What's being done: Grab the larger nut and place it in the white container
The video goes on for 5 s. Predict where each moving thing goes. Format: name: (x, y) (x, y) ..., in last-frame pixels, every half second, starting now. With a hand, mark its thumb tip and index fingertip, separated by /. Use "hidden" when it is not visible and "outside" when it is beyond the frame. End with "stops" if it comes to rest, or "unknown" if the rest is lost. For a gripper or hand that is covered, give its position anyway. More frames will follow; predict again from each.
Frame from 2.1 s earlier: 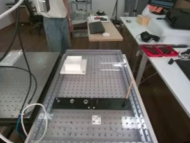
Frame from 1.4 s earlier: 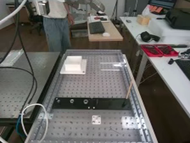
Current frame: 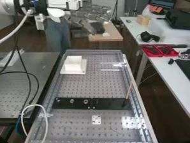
five-fingered robot hand: (89, 20)/(109, 9) (79, 40)/(99, 37) (66, 65)/(85, 64) (62, 83)/(76, 82) (65, 91)/(75, 89) (68, 99)/(74, 97) (69, 101)/(75, 99) (70, 102)/(75, 99) stops
human hand (black glove) on the left: outside outside (43, 6)/(48, 7) (42, 14)/(47, 16) (44, 19)/(48, 20) (45, 24)/(49, 25) (46, 25)/(49, 27) stops
human hand (bare) on the right: outside outside (61, 7)/(62, 10) (56, 9)/(58, 13) (55, 10)/(57, 13) stops

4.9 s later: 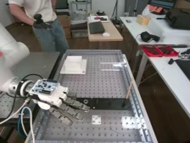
five-fingered robot hand: (70, 102)/(75, 100) (70, 102)/(75, 100) (70, 102)/(74, 100) (70, 102)/(75, 100) (70, 102)/(75, 100) (70, 101)/(75, 100) (71, 94)/(76, 92) (75, 71)/(80, 69) (75, 61)/(79, 60) (73, 59)/(78, 58) (72, 59)/(77, 58)
human hand (black glove) on the left: (47, 26)/(50, 28) (46, 26)/(50, 27) (46, 26)/(50, 27) (47, 26)/(50, 28) (47, 27)/(50, 28) (47, 26)/(51, 27) (49, 21)/(52, 21) (51, 15)/(55, 14) (53, 14)/(57, 13) stops

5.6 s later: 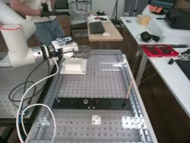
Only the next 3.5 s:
five-fingered robot hand: (71, 59)/(75, 58) (69, 59)/(78, 58) (75, 53)/(86, 51) (80, 47)/(94, 44) (86, 42)/(102, 37) (90, 37)/(109, 32) (88, 36)/(108, 32) (87, 34)/(107, 30)

